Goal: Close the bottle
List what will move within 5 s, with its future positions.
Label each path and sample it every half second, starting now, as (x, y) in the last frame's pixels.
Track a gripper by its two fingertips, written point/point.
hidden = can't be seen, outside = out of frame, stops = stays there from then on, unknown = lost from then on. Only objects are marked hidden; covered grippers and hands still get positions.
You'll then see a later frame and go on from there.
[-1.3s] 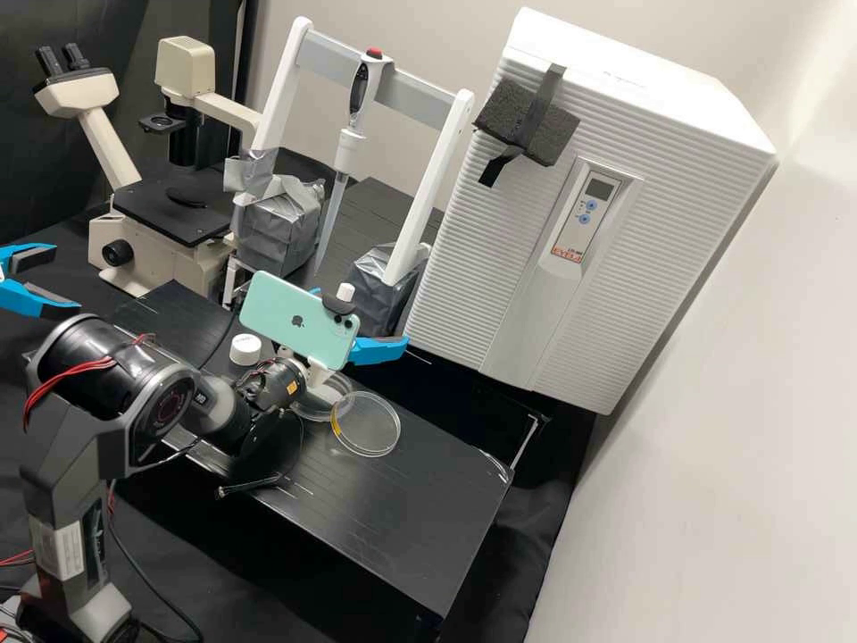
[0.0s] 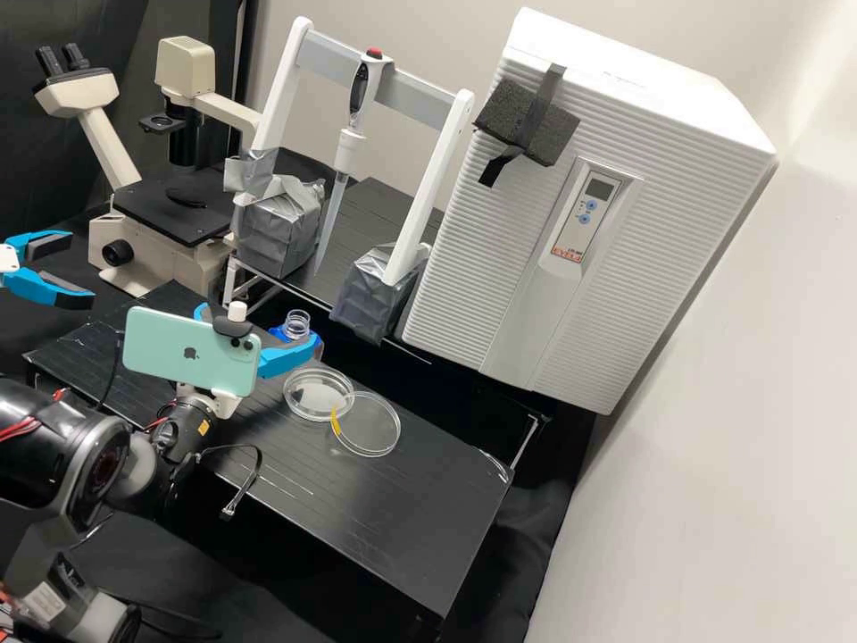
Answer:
white bottle cap: hidden (245, 348) (245, 348) (245, 348) (245, 348) (245, 348) (245, 348) (243, 346) (239, 343) (235, 338) (240, 329)
robot's right gripper: (319, 343)/(196, 308) (291, 328)/(159, 306) (272, 335)/(135, 313) (281, 348)/(147, 325) (246, 336)/(204, 329) (250, 337)/(208, 329) (252, 336)/(211, 328) (252, 337)/(211, 328) (272, 300)/(231, 291) (300, 293)/(262, 283) (310, 301)/(274, 291)

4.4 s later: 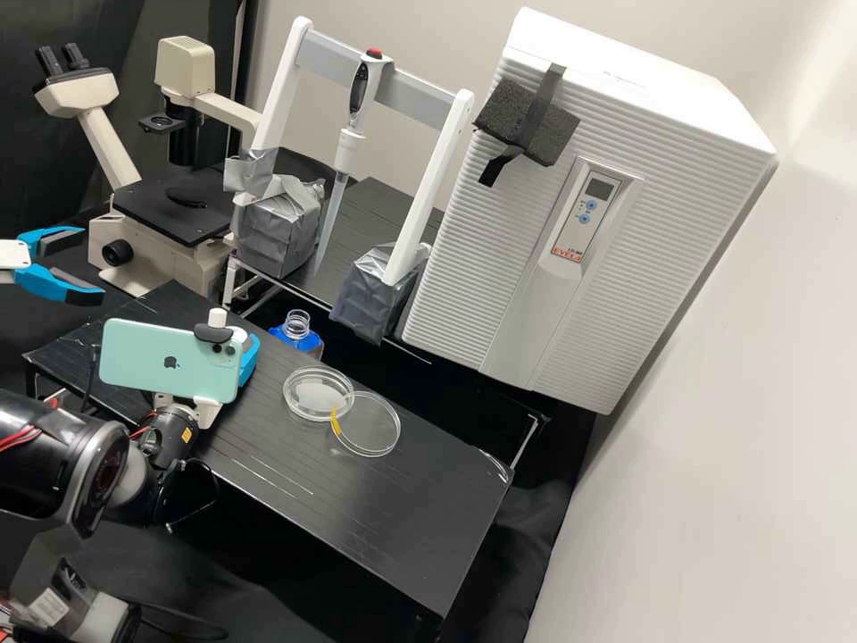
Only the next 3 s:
white bottle cap: (234, 340) (239, 331) (247, 314) (265, 297) (281, 294) (289, 300) (293, 309)
robot's right gripper: (252, 337)/(211, 328) (255, 334)/(214, 325) (279, 292)/(239, 283) (301, 294)/(264, 285) (312, 306)/(276, 296) (321, 312)/(285, 301) (352, 330)/(242, 294)

